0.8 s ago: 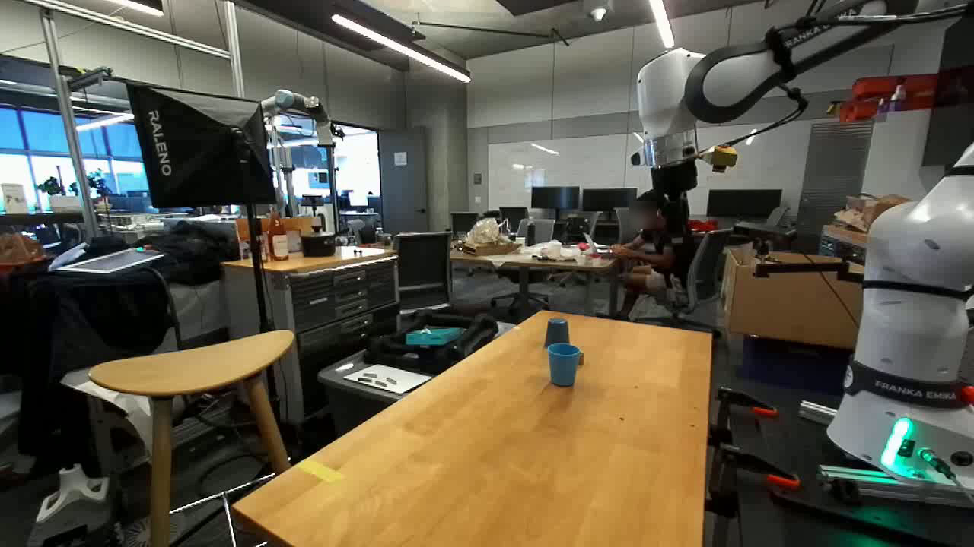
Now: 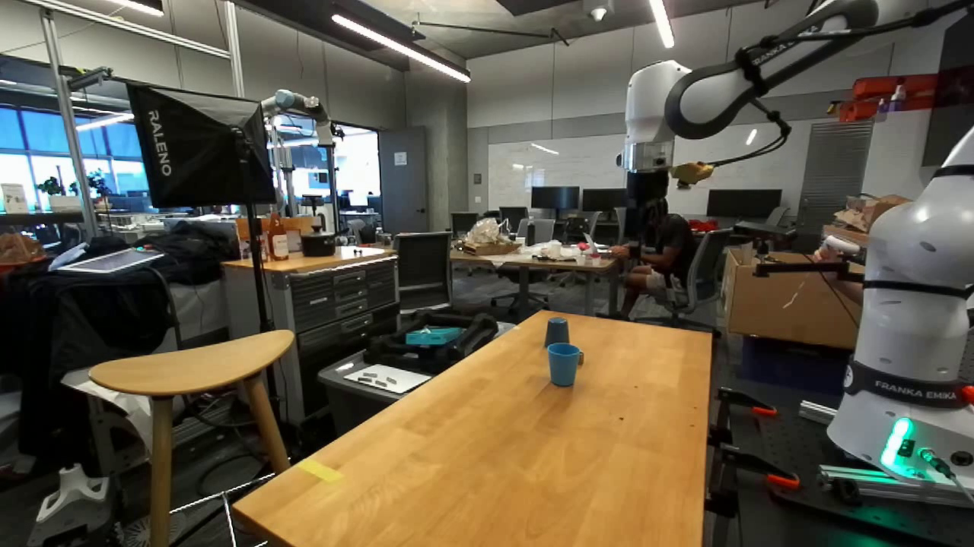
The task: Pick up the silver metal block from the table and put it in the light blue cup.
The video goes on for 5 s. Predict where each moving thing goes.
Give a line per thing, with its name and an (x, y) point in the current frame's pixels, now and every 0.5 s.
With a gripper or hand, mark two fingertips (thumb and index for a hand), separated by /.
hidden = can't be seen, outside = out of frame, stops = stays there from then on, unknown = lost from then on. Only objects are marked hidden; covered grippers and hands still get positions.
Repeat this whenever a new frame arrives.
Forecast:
silver metal block: (578, 359) (578, 359) (578, 359) (578, 359) (578, 359) (578, 359) (577, 359) (573, 347) (563, 316) (559, 311) (561, 337)
human hand: outside (860, 225)/(848, 234) (816, 268)/(805, 274) (806, 287)/(794, 295) (802, 301)/(790, 309) (804, 310)/(791, 316) (810, 308)/(797, 314) (826, 269)/(813, 276) (825, 246)/(811, 253) (812, 272)/(797, 276) (802, 279)/(788, 285)
gripper: (651, 246)/(638, 257) (611, 271)/(585, 277) (605, 289)/(578, 296) (598, 316)/(569, 321) (591, 336)/(561, 341) (589, 352)/(559, 358) (584, 359)/(569, 362) (581, 359)/(571, 361) (569, 318)/(559, 319) (564, 319)/(554, 320) (569, 339)/(559, 340)

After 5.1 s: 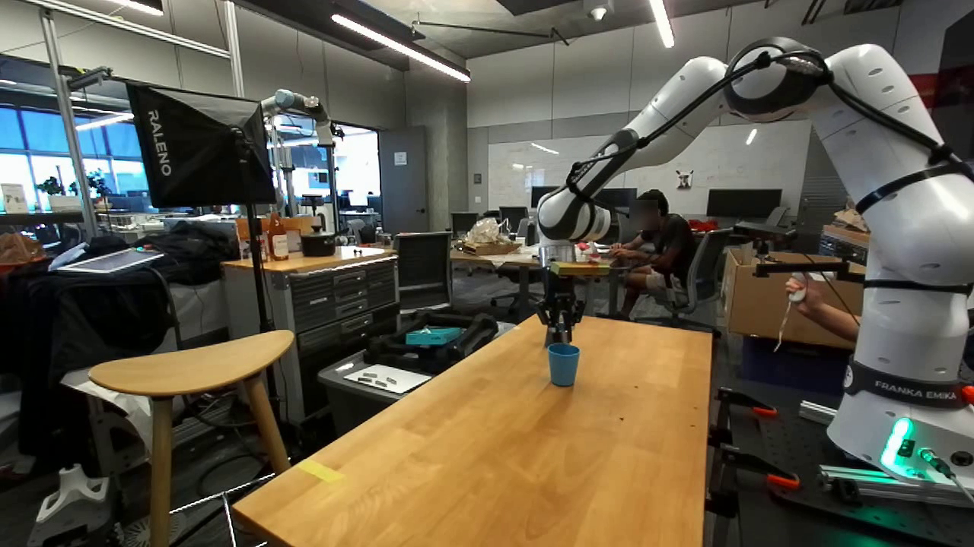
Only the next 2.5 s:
human hand: (801, 280)/(787, 286) (802, 280)/(788, 286) (816, 257)/(802, 263) (841, 211)/(829, 222) (848, 206)/(835, 215) (852, 205)/(837, 213)
gripper: (569, 341)/(559, 343) (570, 349)/(554, 351) (562, 343)/(555, 344) (565, 306)/(560, 307) (585, 262)/(570, 267) (597, 254)/(586, 260)

